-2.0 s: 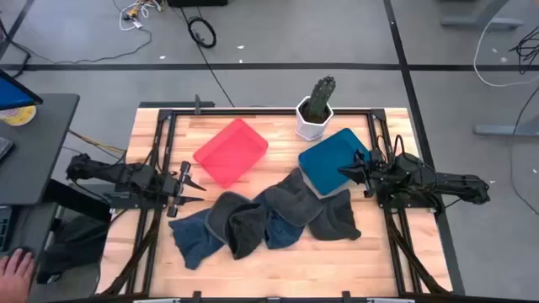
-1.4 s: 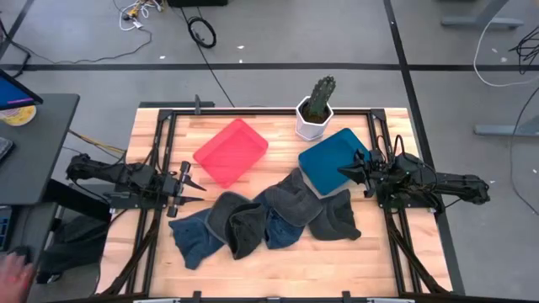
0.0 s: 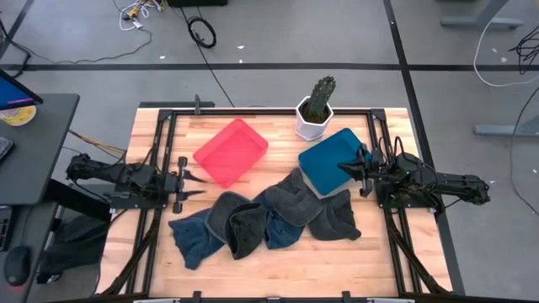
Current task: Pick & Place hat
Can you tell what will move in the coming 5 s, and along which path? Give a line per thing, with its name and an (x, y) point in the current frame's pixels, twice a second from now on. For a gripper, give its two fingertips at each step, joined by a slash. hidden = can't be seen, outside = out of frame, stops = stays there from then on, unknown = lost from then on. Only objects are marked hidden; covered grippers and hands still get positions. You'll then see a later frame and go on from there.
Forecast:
robot's left gripper: (208, 181)/(207, 190) (202, 162)/(205, 171) (189, 151)/(190, 159) (168, 123)/(169, 128) (170, 110)/(170, 111) (201, 118)/(201, 118) (209, 106)/(213, 111) (219, 106)/(229, 117) (226, 111)/(236, 122) stops
robot's right gripper: (338, 165)/(338, 164) (339, 161)/(339, 160) (344, 155)/(344, 154) (365, 122)/(365, 122) (392, 83)/(392, 83) (373, 107)/(373, 106) (351, 143)/(352, 137) (354, 174)/(358, 167) (348, 205)/(354, 200) (350, 233)/(353, 225) (347, 233)/(350, 224)

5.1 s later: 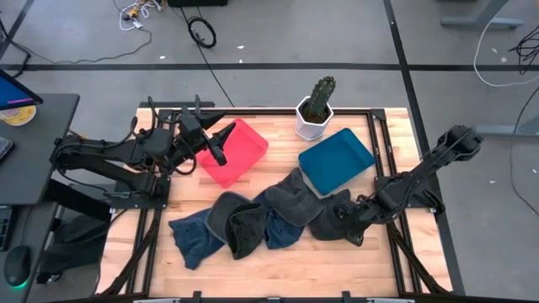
dark gray cap: (334, 217) (339, 226) (338, 204) (336, 181) (335, 165) (336, 159) (337, 157) (338, 154) (338, 158) stops
robot's left gripper: (226, 112)/(236, 122) (226, 112)/(236, 123) (226, 112)/(236, 123) (226, 112)/(236, 123) (226, 112)/(236, 123) (226, 112)/(236, 123) (227, 112)/(236, 123) (227, 112)/(236, 123) (227, 112)/(236, 123) (227, 113)/(236, 124) (233, 137)/(240, 147)
robot's right gripper: (347, 233)/(350, 224) (358, 241)/(358, 240) (368, 224)/(368, 223) (365, 185)/(365, 185) (357, 160)/(357, 160) (359, 160)/(359, 160) (357, 159)/(357, 159) (359, 157)/(359, 156) (356, 160)/(356, 158) (357, 161)/(362, 146) (333, 161)/(338, 149)

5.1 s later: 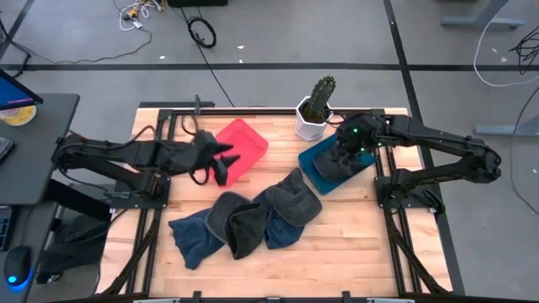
black cap: (237, 223) (237, 223) (237, 223) (237, 223) (237, 223) (241, 212) (246, 202) (251, 191) (271, 167) (272, 168) (254, 171)
robot's left gripper: (235, 148)/(241, 158) (253, 181)/(255, 192) (252, 186)/(252, 196) (244, 194)/(243, 202) (243, 195)/(242, 199) (243, 196)/(243, 196) (240, 188)/(240, 188) (232, 168)/(232, 168) (240, 145)/(240, 145) (253, 147)/(253, 147) (256, 150)/(256, 151)
robot's right gripper: (330, 161)/(335, 148) (326, 168)/(327, 156) (323, 171)/(323, 159) (319, 174)/(318, 161) (321, 181)/(319, 167) (320, 178)/(319, 166) (319, 175)/(319, 169) (318, 175)/(318, 168) (318, 176)/(318, 169) (322, 173)/(319, 165) (333, 171)/(328, 162)

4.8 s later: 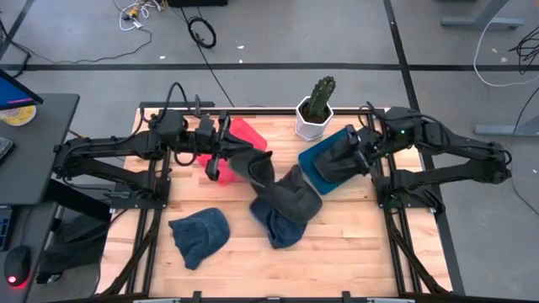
dark gray cap: (294, 196) (294, 196) (294, 196) (294, 196) (294, 196) (294, 196) (292, 190) (290, 176) (288, 161) (302, 154) (321, 148)
robot's left gripper: (253, 146)/(253, 146) (256, 160)/(256, 160) (255, 143)/(255, 143) stops
robot's right gripper: (334, 171)/(329, 162) (325, 172)/(321, 163) (339, 201)/(330, 189) (328, 216)/(318, 204) (318, 216)/(310, 205) (317, 215)/(310, 204) (310, 212)/(308, 207) (309, 200)/(309, 200) (308, 171)/(308, 171) (340, 153)/(340, 153) (339, 153)/(339, 153)

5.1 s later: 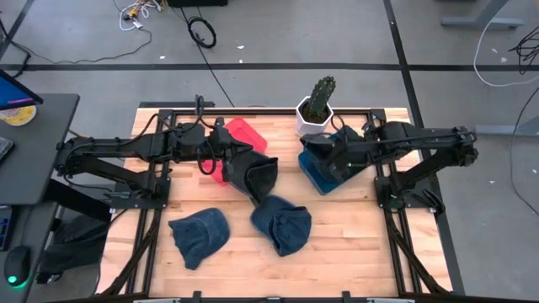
dark gray cap: (324, 147) (336, 145) (348, 141) (349, 153) (349, 150) (347, 151) (345, 152) (344, 153) stops
robot's right gripper: (340, 150)/(340, 150) (348, 140)/(348, 140) (364, 132)/(364, 132) (366, 144)/(366, 144) (366, 138)/(366, 138) (364, 133)/(364, 133) (350, 145)/(350, 145) (345, 150)/(345, 150) (354, 150)/(354, 150) (355, 151)/(355, 151) (349, 156)/(349, 156)

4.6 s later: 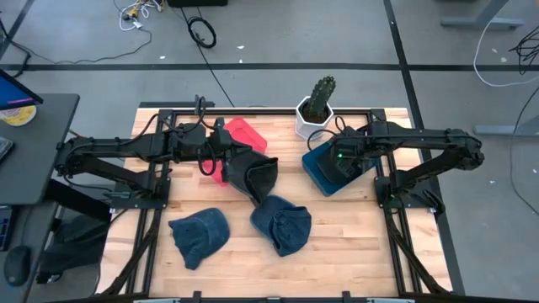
robot's left gripper: (252, 147)/(252, 148) (252, 147)/(252, 148) (252, 147)/(252, 148) (252, 147)/(252, 148) (252, 148)/(252, 148) (252, 148)/(252, 148) (242, 156)/(242, 156) (223, 164)/(231, 165) (221, 171)/(233, 174) (227, 174)/(239, 177) (235, 175)/(235, 175)
robot's right gripper: (354, 151)/(354, 151) (348, 156)/(348, 156) (339, 158)/(339, 158) (328, 163)/(329, 162) (320, 174)/(326, 169) (316, 167)/(325, 160) (322, 163)/(324, 161) (307, 160)/(309, 156) (305, 166)/(307, 160) (303, 169)/(305, 163) (302, 169)/(304, 163)

